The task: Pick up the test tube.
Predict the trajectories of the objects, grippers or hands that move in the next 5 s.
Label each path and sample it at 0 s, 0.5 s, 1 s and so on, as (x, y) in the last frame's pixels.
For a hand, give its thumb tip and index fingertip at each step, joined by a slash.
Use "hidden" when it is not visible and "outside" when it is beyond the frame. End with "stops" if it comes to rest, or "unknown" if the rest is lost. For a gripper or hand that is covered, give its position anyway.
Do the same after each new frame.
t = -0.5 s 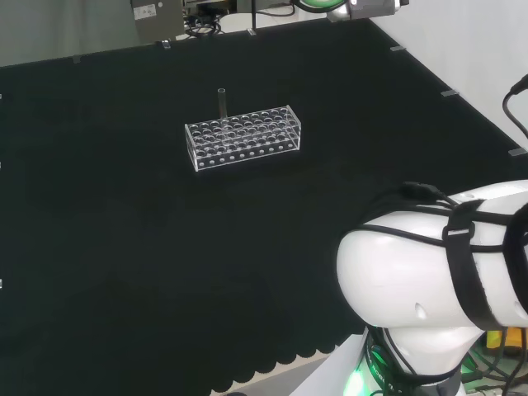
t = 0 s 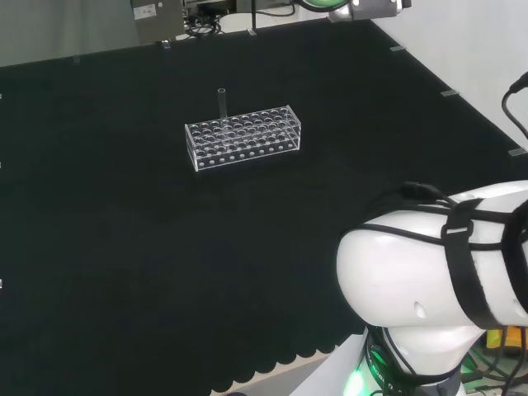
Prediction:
white and black robot hand: outside outside outside (214, 24)/(262, 23) (210, 53)/(251, 50) (211, 75)/(245, 69) (214, 89)/(240, 80) (213, 97)/(236, 87) (211, 105)/(231, 93) (209, 111)/(226, 99) (213, 116)/(227, 104)

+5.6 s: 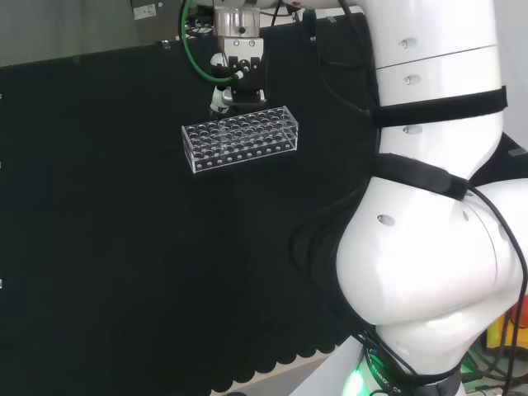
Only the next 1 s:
clear glass test tube: (222, 120) (220, 113) (218, 105)
white and black robot hand: (216, 116)/(226, 106) (215, 109)/(225, 100) (213, 101)/(223, 95)

